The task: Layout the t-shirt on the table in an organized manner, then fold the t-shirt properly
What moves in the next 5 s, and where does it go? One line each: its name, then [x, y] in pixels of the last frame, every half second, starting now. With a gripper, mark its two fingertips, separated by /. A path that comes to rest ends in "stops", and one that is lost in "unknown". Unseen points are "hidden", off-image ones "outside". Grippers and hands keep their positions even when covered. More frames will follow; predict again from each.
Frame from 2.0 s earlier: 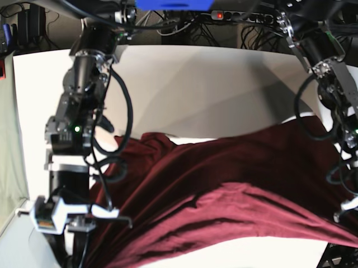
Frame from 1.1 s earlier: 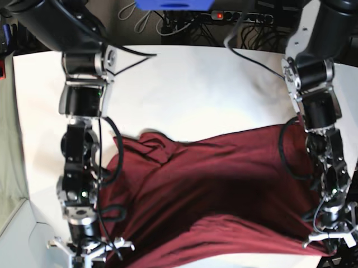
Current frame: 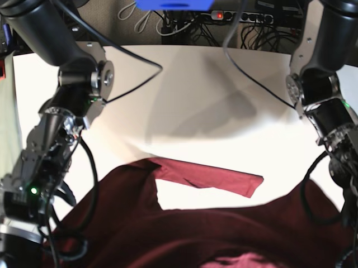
dark red t-shirt: [193, 232] [199, 223] [192, 223] [190, 215] [190, 210] [190, 213] [188, 215] [190, 211] [198, 198] [197, 182] [194, 180]
robot's left gripper: outside outside outside outside outside [323, 265]/[322, 266] outside outside outside [332, 246]/[330, 247] [301, 244]/[299, 245]
robot's right gripper: outside outside outside outside outside outside outside outside outside [57, 249]/[55, 249] [81, 244]/[79, 244]

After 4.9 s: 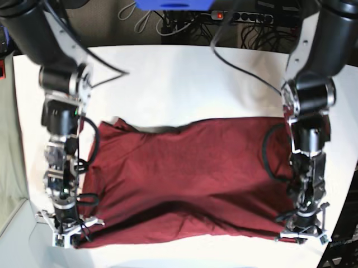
dark red t-shirt: [194, 181] [194, 175] [194, 175] [194, 175] [194, 175] [194, 175] [194, 175] [194, 173] [192, 172] stops
robot's left gripper: [301, 245]/[299, 246] [305, 237]/[293, 246] [314, 220]/[299, 228] [312, 173]/[297, 178] [328, 157]/[313, 164] [331, 157]/[317, 165] stops
robot's right gripper: [76, 248]/[74, 247] [91, 246]/[74, 244] [80, 200]/[61, 201] [93, 143]/[73, 142] [133, 119]/[113, 119] [135, 125]/[118, 125] [117, 129]/[115, 129] [112, 127]/[110, 127] [119, 122]/[117, 122] [74, 99]/[73, 98] [76, 140]/[74, 140]

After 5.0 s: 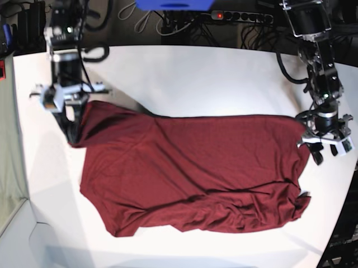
dark red t-shirt: [191, 170] [194, 173] [194, 173] [194, 173] [194, 173] [194, 171] [195, 168] [198, 164] stops
robot's left gripper: [332, 158]/[317, 165] [332, 158]/[318, 165] [332, 157]/[318, 165] [332, 158]/[317, 165] [332, 155]/[317, 162] [340, 153]/[326, 161] [350, 156]/[336, 164] outside/[357, 151] outside outside outside
robot's right gripper: [76, 140]/[74, 140] [96, 191]/[94, 191] [111, 176]/[94, 175] [136, 125]/[120, 126] [143, 121]/[128, 122] [154, 104]/[151, 105] [220, 71]/[218, 73] [272, 66]/[271, 68] [287, 83]/[285, 85] [283, 76]/[277, 87] [254, 120]/[237, 136]

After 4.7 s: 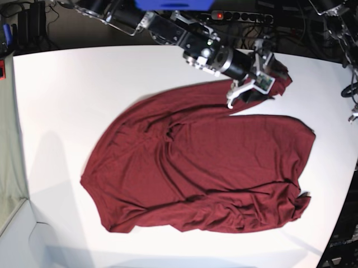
dark red t-shirt: [199, 162] [199, 162] [199, 162] [199, 162] [199, 162] [197, 162] [196, 162] [198, 161] [202, 159] [205, 157] [205, 157]
robot's left gripper: outside outside/[345, 132] [319, 121]/[306, 129] [311, 132]/[299, 140] [305, 134]/[304, 134] [291, 168]/[290, 168] [261, 168]/[260, 168] [308, 152]/[308, 152] [318, 115]/[317, 115] [344, 115]/[322, 117] [322, 125]/[299, 127]
robot's right gripper: [287, 79]/[277, 98] [209, 128]/[191, 141] [161, 117]/[142, 126] [160, 109]/[141, 117] [160, 108]/[141, 117] [159, 107]/[141, 116] [158, 109]/[139, 118] [158, 110]/[140, 119] [158, 109]/[140, 119] [159, 108]/[140, 117] [158, 111]/[139, 120]

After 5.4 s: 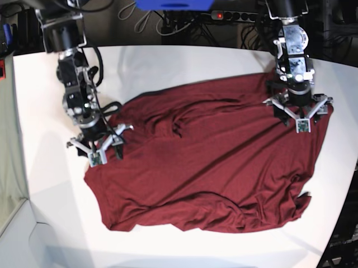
dark red t-shirt: [205, 157] [204, 154] [196, 145] [195, 140] [194, 134] [195, 137] [190, 133] [186, 130] stops
robot's left gripper: [311, 125]/[287, 126] [311, 131]/[288, 132] [310, 135]/[287, 137] [307, 129]/[284, 131] [312, 116]/[289, 117] [323, 121]/[299, 122] [326, 128]/[303, 130] [326, 127]/[302, 129] [327, 150]/[302, 153] [292, 177]/[269, 177] [285, 174]/[263, 173]
robot's right gripper: [123, 158]/[105, 162] [99, 150]/[91, 151] [84, 121]/[82, 121] [89, 94]/[87, 95] [75, 114]/[73, 114] [75, 140]/[73, 140] [65, 105]/[63, 105] [71, 90]/[57, 90] [68, 148]/[51, 147] [80, 171]/[66, 169] [72, 170]/[61, 168]

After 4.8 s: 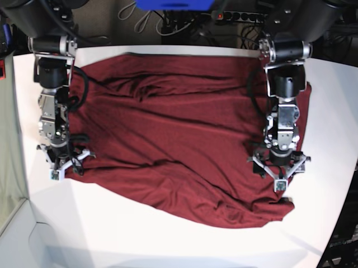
robot's left gripper: [286, 177]/[264, 176] [288, 163]/[266, 162] [297, 139]/[274, 138] [307, 131]/[283, 131] [313, 174]/[288, 175] [292, 181]/[269, 181] [287, 174]/[265, 174] [291, 173]/[268, 173] [297, 183]/[274, 184] [296, 155]/[273, 155] [296, 154]/[273, 153]
robot's right gripper: [78, 172]/[67, 170] [63, 168]/[52, 166] [67, 168]/[56, 166] [67, 169]/[56, 167] [67, 184]/[55, 183] [98, 190]/[86, 189] [106, 186]/[95, 185] [101, 205]/[89, 203] [104, 209]/[93, 207] [121, 200]/[109, 201] [91, 174]/[79, 174]

